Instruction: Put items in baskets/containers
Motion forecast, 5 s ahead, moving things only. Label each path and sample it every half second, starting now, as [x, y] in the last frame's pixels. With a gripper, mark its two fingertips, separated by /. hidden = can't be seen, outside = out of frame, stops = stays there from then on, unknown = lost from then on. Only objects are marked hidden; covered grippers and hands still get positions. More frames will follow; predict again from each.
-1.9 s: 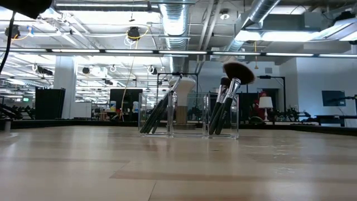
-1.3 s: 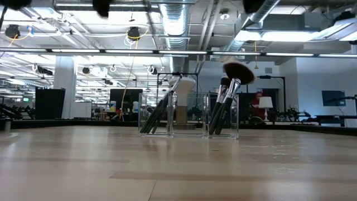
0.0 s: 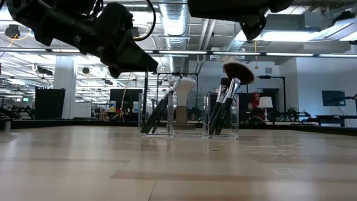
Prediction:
thin black makeup brush: [146, 93] [159, 105] stops
robot's left gripper: [156, 69]/[156, 66] [154, 70]/[157, 67] [117, 11]/[112, 1] outside outside outside outside outside outside outside outside
robot's right gripper: [192, 8]/[192, 11] [193, 8]/[193, 11] [197, 17]/[197, 20] [192, 25]/[192, 28] [193, 32]/[193, 34] [189, 49]/[190, 50] [186, 51]/[186, 51] [174, 66]/[173, 65] [180, 64]/[179, 63] [221, 51]/[218, 51] [236, 50]/[233, 50]

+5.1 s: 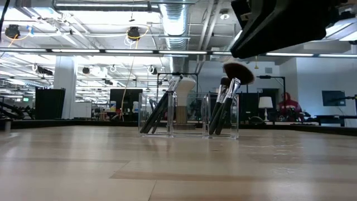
thin black makeup brush: hidden hidden hidden hidden hidden hidden hidden hidden [24, 99] [53, 84] [79, 60]
robot's left gripper: outside outside outside outside outside outside outside outside [34, 99]/[35, 98] [71, 70]/[71, 69] [87, 43]/[87, 42]
robot's right gripper: [237, 55]/[233, 55] [237, 62]/[233, 61] [236, 63]/[233, 62] [237, 63]/[234, 62] [237, 63]/[234, 62] [238, 64]/[235, 64] [239, 65]/[236, 65] [239, 65]/[236, 65] [248, 74]/[244, 73] [263, 91]/[259, 91] [259, 62]/[257, 63]

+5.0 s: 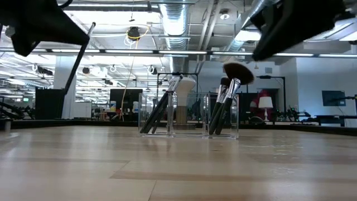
thin black makeup brush: [79, 60] [91, 40] [109, 18] [124, 3] hidden [152, 10] [154, 26] [158, 49] [159, 63] [158, 68] [155, 74]
robot's left gripper: [87, 43]/[87, 42] [96, 26]/[96, 25] outside outside outside outside [155, 2]/[155, 1] [161, 28]/[161, 28] [164, 48]/[164, 48] [163, 53]/[163, 52] [162, 57]/[162, 56]
robot's right gripper: [259, 62]/[257, 63] [235, 15]/[234, 16] [244, 33]/[242, 35] outside outside outside/[182, 5] [191, 22]/[185, 32] [184, 57]/[183, 64] outside outside outside

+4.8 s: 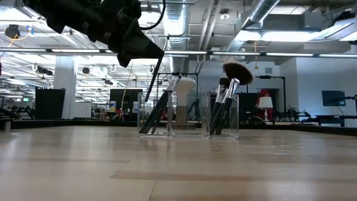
thin black makeup brush: [157, 69] [153, 82] [152, 85] [152, 86] [153, 92] [155, 100] [157, 106] stops
robot's left gripper: [163, 54]/[163, 54] [158, 65]/[158, 64] [157, 69]/[157, 68] [156, 69]/[157, 68] [155, 73]/[157, 68] [159, 63]/[160, 58] outside outside outside outside outside
robot's right gripper: outside outside outside outside outside outside [220, 6]/[221, 7] [202, 38]/[202, 39] [194, 22]/[194, 23] [206, 28]/[206, 28] [223, 24]/[223, 24]

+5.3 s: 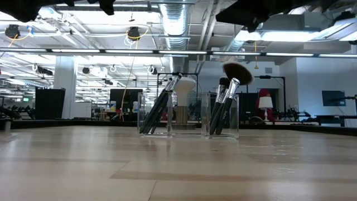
robot's left gripper: outside outside outside outside [87, 1]/outside [86, 4]/outside [87, 10]/[87, 9] [81, 7]/[80, 7] [92, 27]/[92, 27] [93, 27]/[93, 27] [89, 43]/[88, 43]
robot's right gripper: [216, 20]/[216, 20] [215, 33]/[215, 33] [213, 19]/[213, 19] [235, 24]/[235, 24] [267, 34]/[267, 34] [280, 39]/[280, 39] [287, 36]/[287, 36] [279, 47]/[279, 47] [278, 50]/[278, 50] [279, 52]/[279, 52] [280, 55]/[280, 55]

